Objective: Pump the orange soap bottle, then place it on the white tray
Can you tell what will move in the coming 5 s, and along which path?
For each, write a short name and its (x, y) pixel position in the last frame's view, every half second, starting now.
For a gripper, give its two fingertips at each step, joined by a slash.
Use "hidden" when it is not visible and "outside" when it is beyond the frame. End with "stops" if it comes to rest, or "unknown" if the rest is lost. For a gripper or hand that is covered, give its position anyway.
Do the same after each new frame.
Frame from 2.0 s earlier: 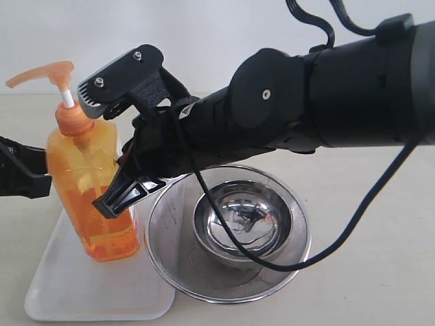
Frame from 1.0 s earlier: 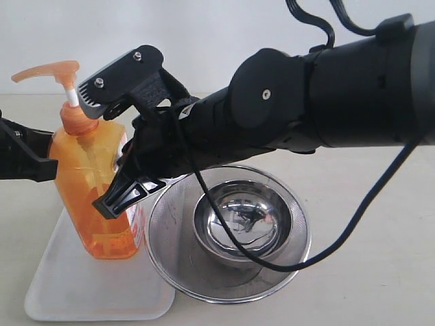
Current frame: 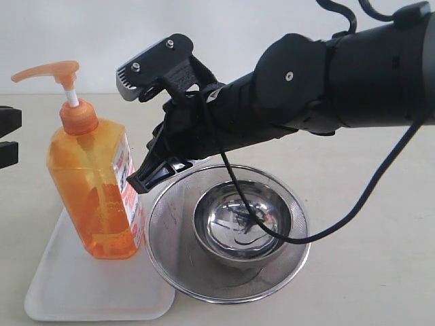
robot's left gripper: (10, 110)/(13, 111) outside/(2, 93) outside/(1, 64) (3, 59)/(6, 61) (9, 59)/(13, 61) (9, 60)/(13, 61) (9, 60)/(13, 61) outside outside (0, 72)/(4, 74) (13, 79)/(16, 81)
robot's right gripper: (150, 147)/(150, 147) (150, 147)/(150, 147) (150, 151)/(150, 151) (150, 151)/(150, 151) (150, 150)/(150, 150) (136, 157)/(136, 157) (117, 173)/(117, 173) stops

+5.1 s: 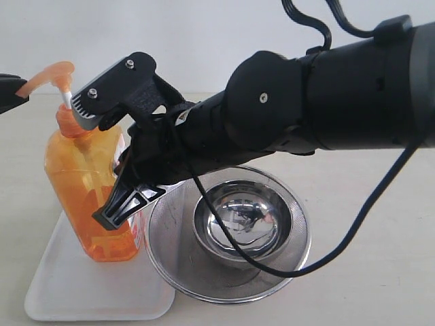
robot's left gripper: (17, 81)/(20, 83) (25, 87)/(28, 88) (23, 85)/(25, 86) (23, 85)/(25, 86) outside outside outside outside stops
robot's right gripper: (117, 173)/(117, 173) (117, 173)/(117, 173) (117, 172)/(117, 172) (117, 172)/(117, 172) (117, 162)/(117, 162) (162, 106)/(162, 106) (222, 63)/(222, 63) (258, 48)/(258, 48) (275, 37)/(275, 37) stops

